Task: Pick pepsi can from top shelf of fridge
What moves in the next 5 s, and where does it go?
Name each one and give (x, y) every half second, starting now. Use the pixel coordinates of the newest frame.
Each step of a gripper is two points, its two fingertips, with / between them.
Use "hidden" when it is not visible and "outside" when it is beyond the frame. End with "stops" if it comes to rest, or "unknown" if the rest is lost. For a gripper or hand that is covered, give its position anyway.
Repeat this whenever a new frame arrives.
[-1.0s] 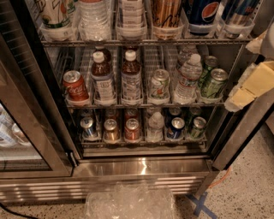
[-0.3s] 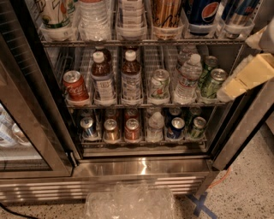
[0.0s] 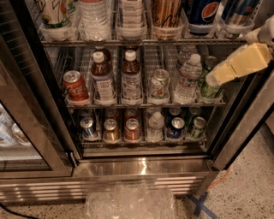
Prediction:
yellow two-finger robot gripper: (210, 80)/(244, 37) (198, 66)/(230, 35) (184, 54)/(215, 32) (168, 44)/(200, 29) (163, 41)/(195, 28) (170, 37)/(203, 24) (177, 29)/(212, 18) (179, 25)/(214, 14) (177, 20)/(212, 13) (182, 19)/(217, 12) (187, 18)/(223, 12)

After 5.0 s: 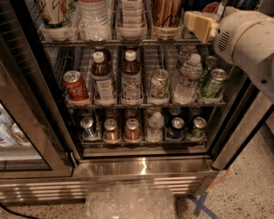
blue Pepsi can: (204, 11) (204, 11) (204, 11) (204, 11) (204, 11) (204, 10) (204, 10) (205, 9) (203, 3) (207, 3) (210, 14)
yellow two-finger robot gripper: (187, 18)/(223, 12) (187, 17)/(222, 10) (187, 16)/(221, 9) (187, 14)/(221, 8) (189, 12)/(221, 7) (188, 11)/(219, 7) (188, 10)/(217, 8) (189, 9)/(216, 7) (191, 0)/(216, 0) (191, 1)/(218, 0) (191, 14)/(220, 11)

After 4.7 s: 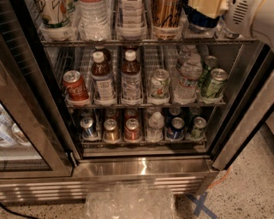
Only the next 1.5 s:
blue Pepsi can: (208, 3) (211, 19) (210, 39) (207, 54)
yellow two-finger robot gripper: (191, 1)/(219, 0) (191, 21)/(220, 16) (188, 43)/(219, 37) (185, 59)/(217, 52)

